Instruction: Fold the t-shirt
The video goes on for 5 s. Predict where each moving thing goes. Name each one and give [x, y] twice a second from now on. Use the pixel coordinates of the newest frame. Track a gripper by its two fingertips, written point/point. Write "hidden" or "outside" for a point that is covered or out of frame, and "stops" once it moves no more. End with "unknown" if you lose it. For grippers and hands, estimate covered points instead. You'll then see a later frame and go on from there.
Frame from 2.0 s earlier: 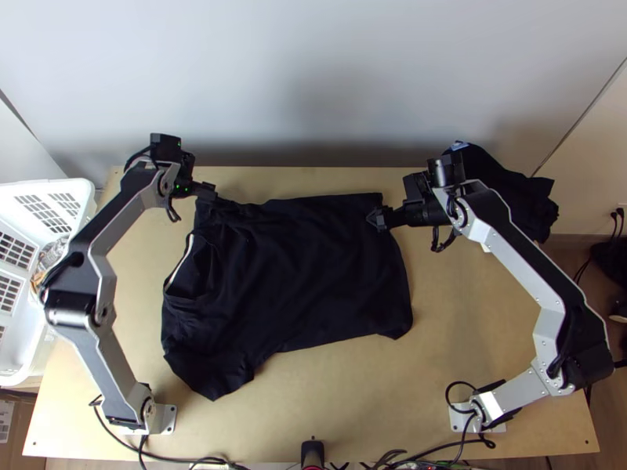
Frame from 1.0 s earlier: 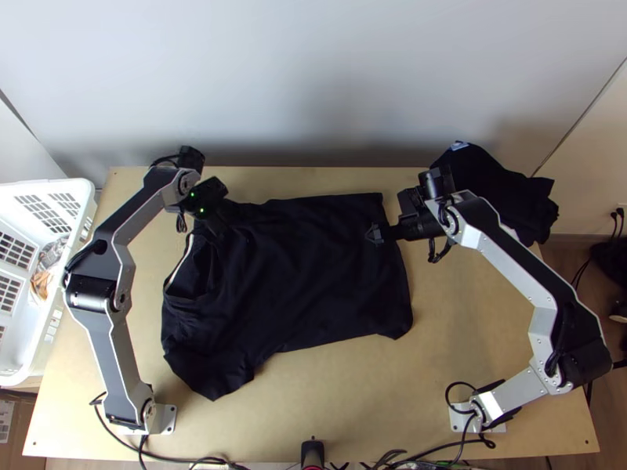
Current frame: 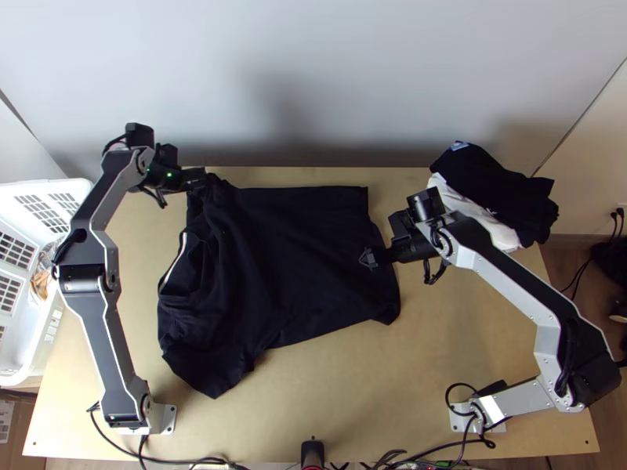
robot's left gripper: [194, 190]/[216, 186] [179, 215]/[203, 218] [192, 235]/[212, 238] [179, 231]/[201, 238] [159, 223]/[183, 232] [171, 217]/[193, 221] [177, 195]/[199, 196] [175, 207]/[197, 207] [191, 213]/[198, 213] [185, 210]/[185, 210] [148, 209]/[148, 209]
robot's right gripper: [355, 261]/[382, 254] [352, 259]/[380, 251] [355, 260]/[383, 253] [360, 265]/[387, 258] [360, 264]/[388, 257] [361, 266]/[388, 259] [362, 267]/[390, 260] [365, 266]/[392, 259] stops

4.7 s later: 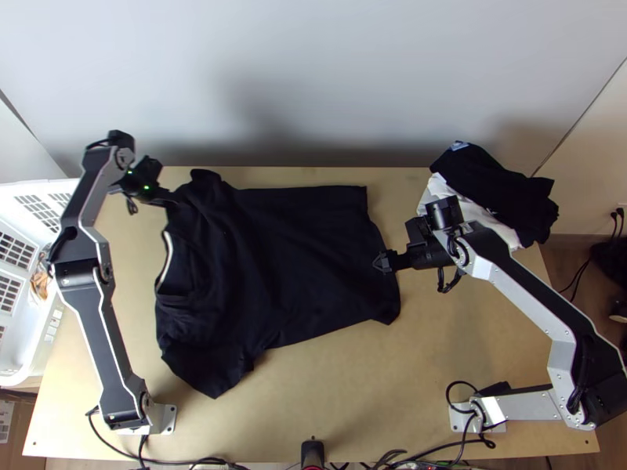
dark navy t-shirt: [265, 273] [253, 272] [249, 271] [249, 271] [249, 271] [249, 271] [264, 279] [282, 288] [301, 297] stops
robot's left gripper: [168, 207]/[168, 207] [137, 212]/[156, 217] [159, 209]/[185, 219] [169, 207]/[195, 218] [172, 206]/[198, 218] [172, 204]/[198, 217] [171, 203]/[197, 216] [170, 203]/[196, 216] [170, 204]/[196, 216] [172, 207]/[198, 220] [194, 201]/[219, 211]
robot's right gripper: [369, 264]/[397, 258] [368, 263]/[396, 257] [356, 224]/[384, 219] [344, 236]/[371, 233] [363, 276]/[391, 274] [369, 294]/[383, 292] [375, 300]/[375, 300] [404, 334]/[404, 334] [443, 357]/[444, 357] [419, 320]/[439, 296] [385, 226]/[413, 214]

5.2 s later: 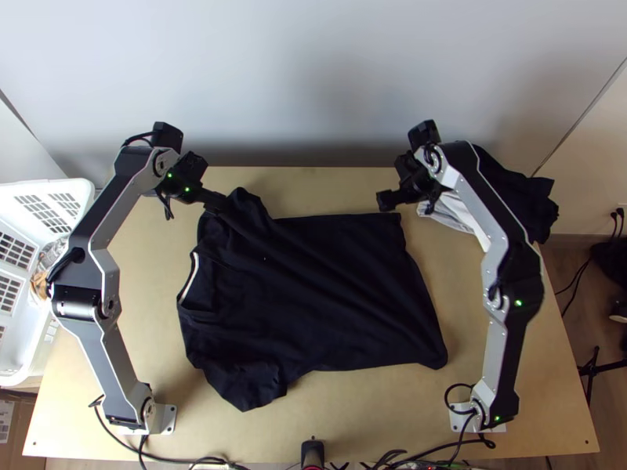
robot's left gripper: [200, 201]/[225, 211] [212, 194]/[234, 203] [228, 186]/[250, 194] [229, 197]/[245, 204] [236, 202]/[236, 202] [235, 202]/[235, 202] [232, 201]/[232, 201] [228, 193]/[228, 193] [225, 193]/[225, 193] [225, 192]/[225, 192] [224, 198]/[224, 198]
robot's right gripper: [377, 210]/[405, 202] [368, 209]/[395, 203] [366, 212]/[394, 208] [368, 215]/[396, 211] [376, 218]/[403, 217] [379, 218]/[403, 218] [390, 213]/[391, 213] [393, 209]/[393, 209] [398, 210]/[398, 210] [405, 210]/[406, 210] [415, 217]/[415, 217]

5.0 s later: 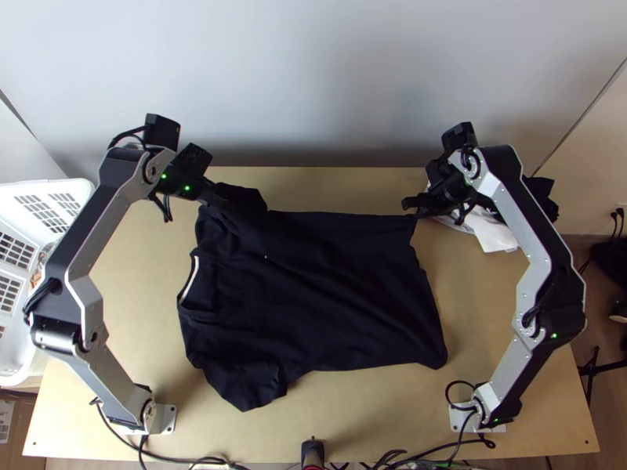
dark navy t-shirt: [303, 294] [304, 296] [304, 300] [304, 306] [303, 311] [303, 315] [302, 318] [302, 319] [302, 319] [298, 320] [293, 320]
robot's left gripper: [224, 198]/[224, 198] [220, 207]/[220, 207] [216, 218]/[216, 218] [216, 237]/[216, 237] [215, 253]/[215, 253] [214, 272]/[214, 272] [215, 286]/[215, 286] [216, 303]/[216, 303] [203, 322]/[215, 338] [185, 290]/[203, 313] [208, 272]/[228, 290]
robot's right gripper: [415, 217]/[415, 217] [426, 221]/[426, 221] [431, 229]/[431, 229] [430, 243]/[430, 243] [432, 256]/[432, 256] [434, 271]/[434, 271] [432, 281]/[432, 281] [424, 289]/[424, 289] [425, 289]/[426, 289] [415, 274]/[447, 267] [410, 270]/[443, 264]

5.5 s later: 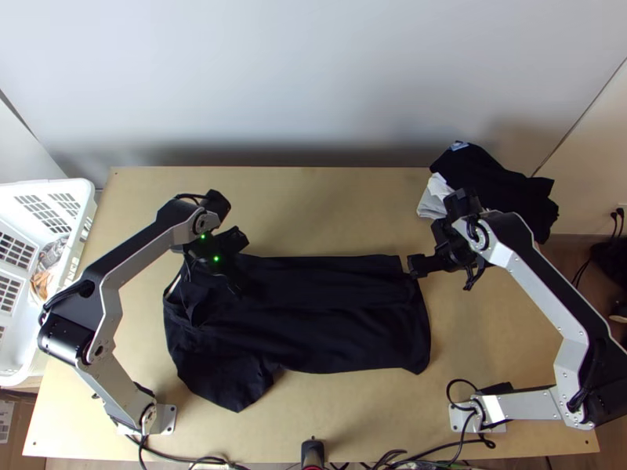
robot's left gripper: [234, 283]/[251, 299] [227, 302]/[241, 320] [229, 302]/[242, 321] [231, 273]/[244, 293] [229, 282]/[240, 298] [231, 288]/[238, 299] [235, 299]/[235, 299] [241, 324]/[241, 324] [237, 343]/[244, 367] [210, 328]/[217, 361] [209, 346]/[208, 385]
robot's right gripper: [407, 274]/[440, 267] [406, 276]/[440, 269] [404, 276]/[437, 269] [402, 278]/[435, 271] [401, 277]/[434, 271] [400, 278]/[433, 272] [400, 279]/[433, 272] [399, 279]/[432, 272] [398, 275]/[431, 268] [391, 301]/[421, 284] [386, 359]/[406, 329]

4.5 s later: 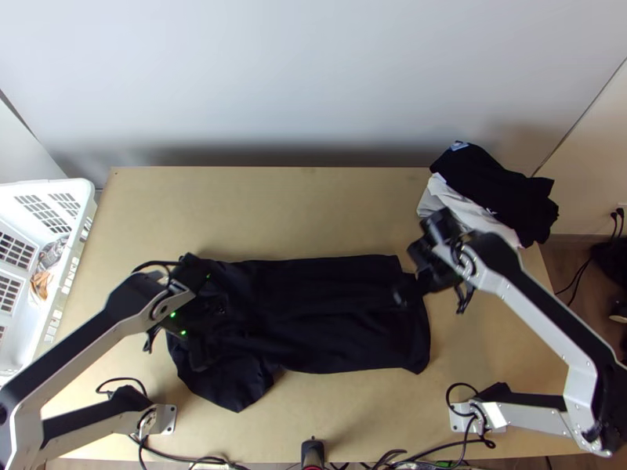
robot's left gripper: [210, 328]/[217, 361] [209, 346]/[208, 385] [230, 352]/[219, 391] [227, 391]/[208, 431] [243, 390]/[226, 426] [247, 390]/[234, 420] [246, 393]/[237, 415] [244, 404]/[244, 404] stops
robot's right gripper: [391, 301]/[421, 284] [386, 359]/[406, 329] [387, 368]/[404, 336] [387, 369]/[404, 338] [385, 363]/[402, 333] [385, 366]/[401, 335] [390, 375]/[404, 340] [376, 377]/[388, 342] [367, 373]/[380, 338] [367, 370]/[380, 337] [382, 372]/[396, 341]

